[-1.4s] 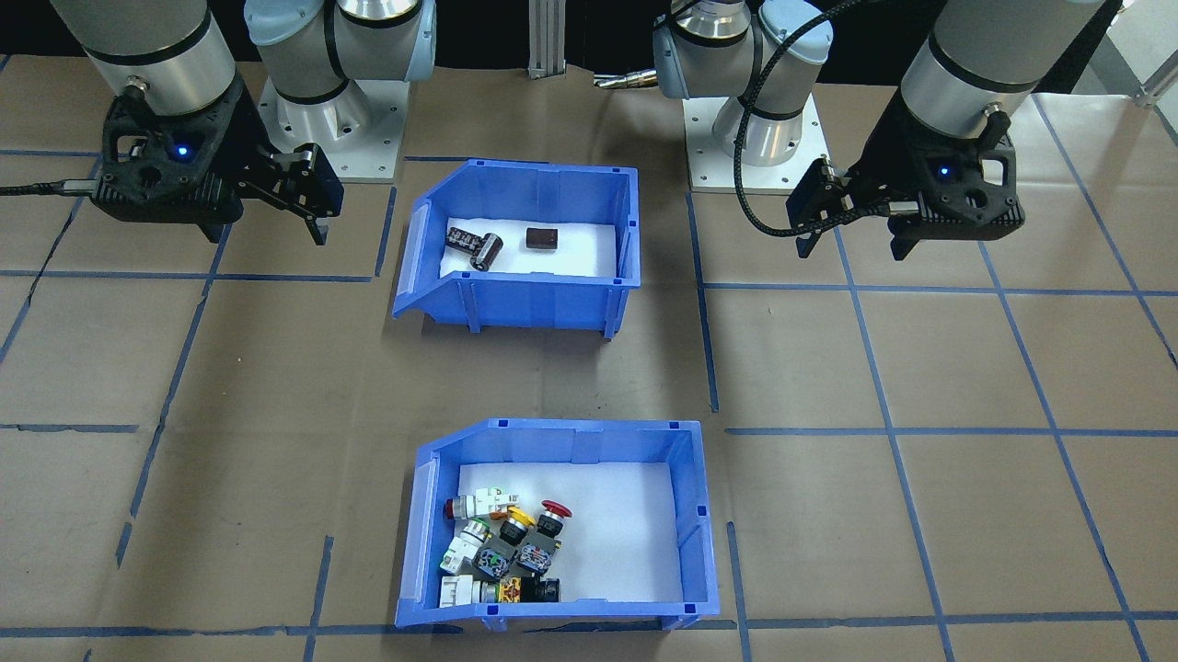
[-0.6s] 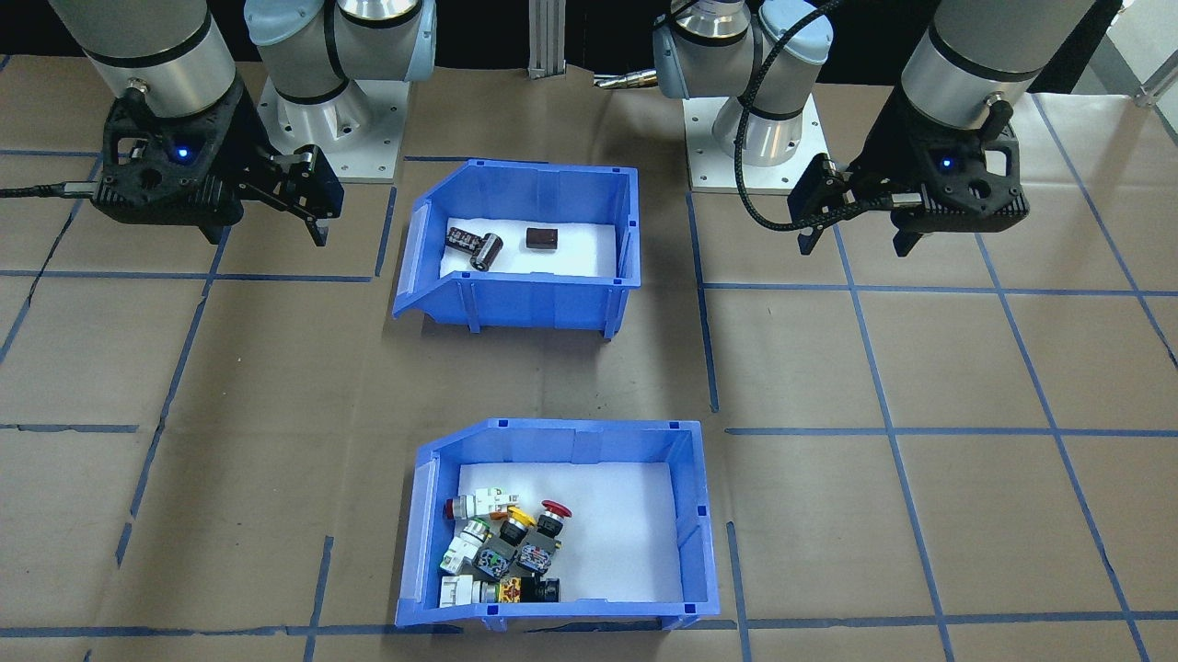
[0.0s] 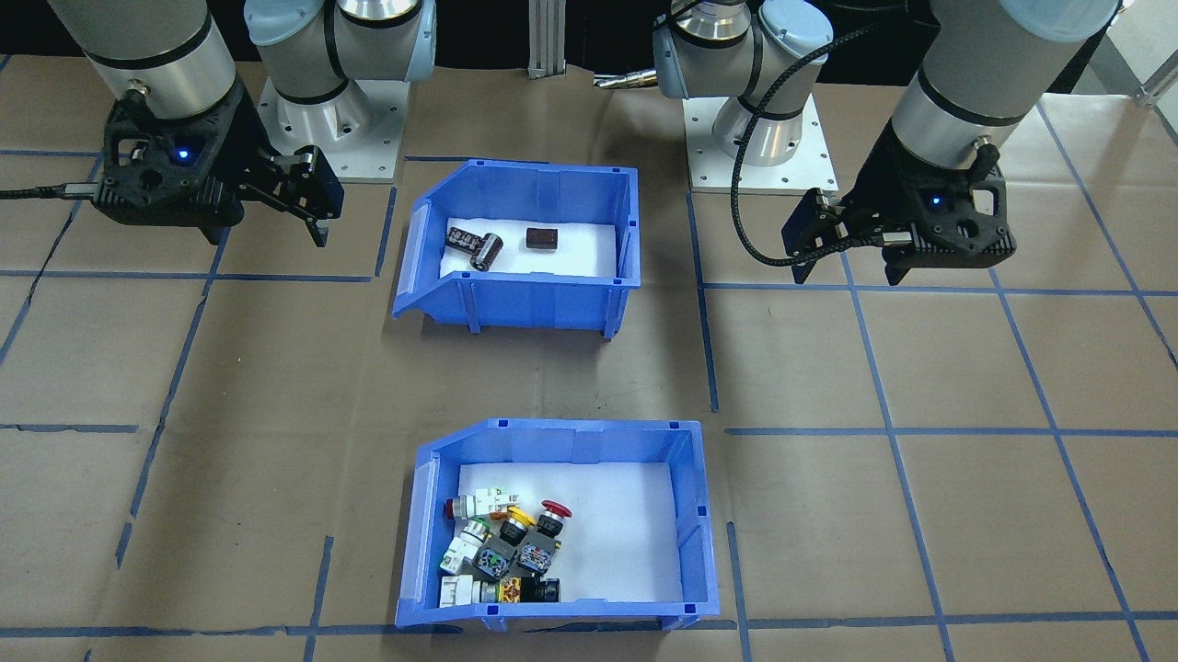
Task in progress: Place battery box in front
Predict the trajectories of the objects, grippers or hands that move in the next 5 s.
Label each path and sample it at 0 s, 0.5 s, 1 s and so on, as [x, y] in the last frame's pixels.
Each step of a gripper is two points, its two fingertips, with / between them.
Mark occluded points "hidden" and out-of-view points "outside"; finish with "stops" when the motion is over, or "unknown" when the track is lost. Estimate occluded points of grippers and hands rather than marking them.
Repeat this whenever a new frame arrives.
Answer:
robot's left gripper: [888, 278]/[801, 277] [867, 262]/[786, 269] [780, 226]/[708, 251] [652, 172]/[605, 219] [582, 144]/[563, 196] [562, 149]/[547, 196] [563, 154]/[549, 200] [565, 157]/[554, 203] [563, 163]/[556, 202] [554, 168]/[548, 199] [548, 187]/[547, 191]
robot's right gripper: [319, 239]/[222, 236] [320, 240]/[222, 237] [319, 238]/[221, 236] [325, 232]/[226, 233] [365, 237]/[272, 269] [436, 281]/[370, 343] [546, 321]/[515, 393] [599, 369]/[590, 440] [599, 396]/[597, 466] [596, 423]/[595, 469] [598, 440]/[598, 447]

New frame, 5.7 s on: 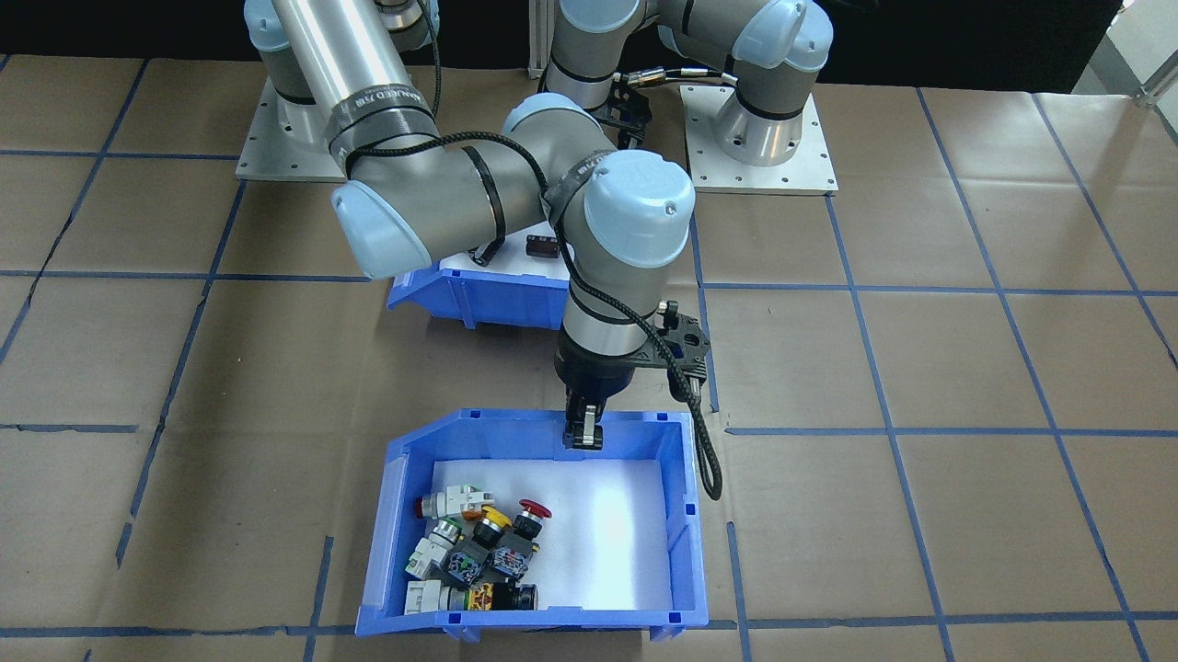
blue bin with black batteries: [517, 246] [596, 284] [675, 322] [671, 394] [634, 479] [585, 537] [521, 558] [503, 561] [504, 557] stops
blue bin with colourful push buttons: [539, 524] [439, 499] [338, 474] [280, 437] [240, 395] [219, 366] [222, 355] [245, 338] [276, 320] [307, 302] [359, 301]
robot's left gripper: [551, 191]/[551, 191] [605, 216]/[605, 216] [705, 262]/[705, 262] [751, 333]/[751, 333] [695, 398]/[695, 398] [594, 472]/[594, 475] [531, 481]/[531, 488] [539, 428]/[536, 502] [596, 391]/[589, 466] [779, 337]/[736, 400] [873, 318]/[782, 323]
robot's right gripper: [577, 439]/[577, 439] [496, 425]/[496, 425] [365, 380]/[365, 380] [275, 335]/[275, 335] [250, 304]/[250, 304] [254, 296]/[254, 296] [255, 287]/[255, 287] [268, 263]/[268, 263] [285, 243]/[285, 243] [333, 234]/[333, 234] [389, 227]/[389, 227]

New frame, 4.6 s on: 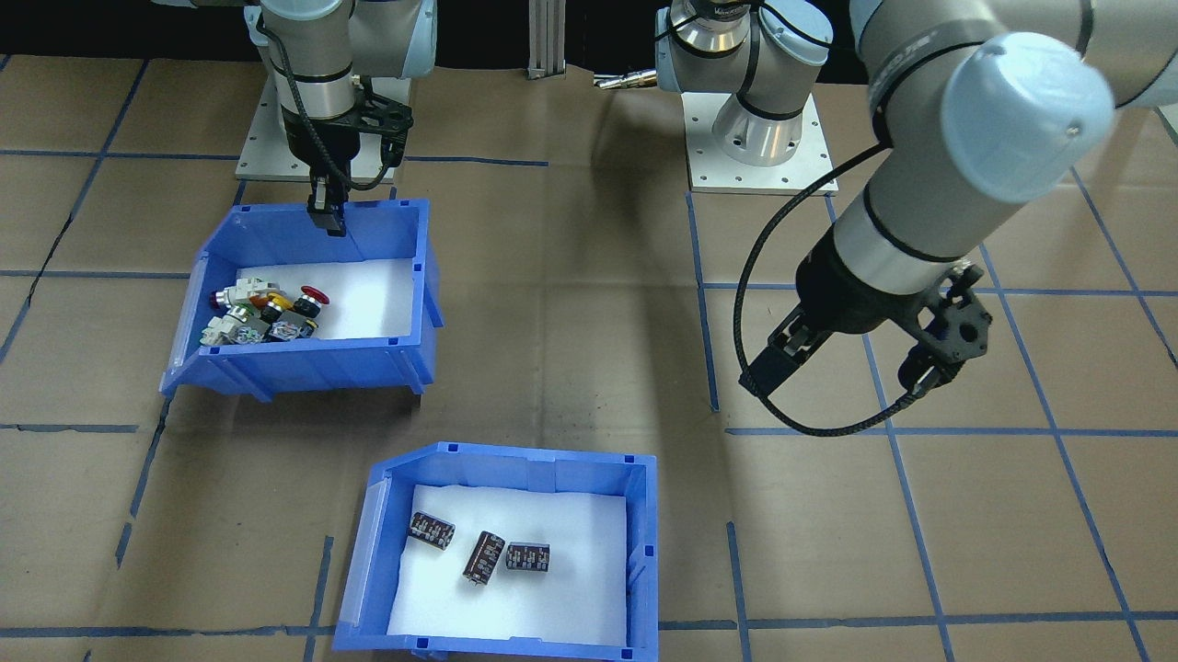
blue bin with colourful push buttons: [311, 300] [367, 301] [422, 303] [452, 303] [473, 303] [484, 304] stops
robot's left gripper: [801, 332]/[750, 387] [879, 317]/[785, 316] [931, 322]/[829, 318] [917, 328]/[819, 324] [905, 328]/[810, 324] [870, 334]/[779, 326] [854, 324]/[766, 314] [854, 309]/[766, 299] [856, 309]/[767, 298] [862, 310]/[772, 300] [867, 315]/[778, 307]
robot's right gripper: [341, 233]/[341, 233] [397, 227]/[397, 227] [448, 233]/[448, 233] [506, 245]/[506, 245] [513, 243]/[513, 243] [509, 211]/[509, 254] [501, 200]/[496, 243] [438, 182]/[408, 224] [386, 197]/[315, 230] [363, 215]/[274, 223] [352, 248]/[264, 235]

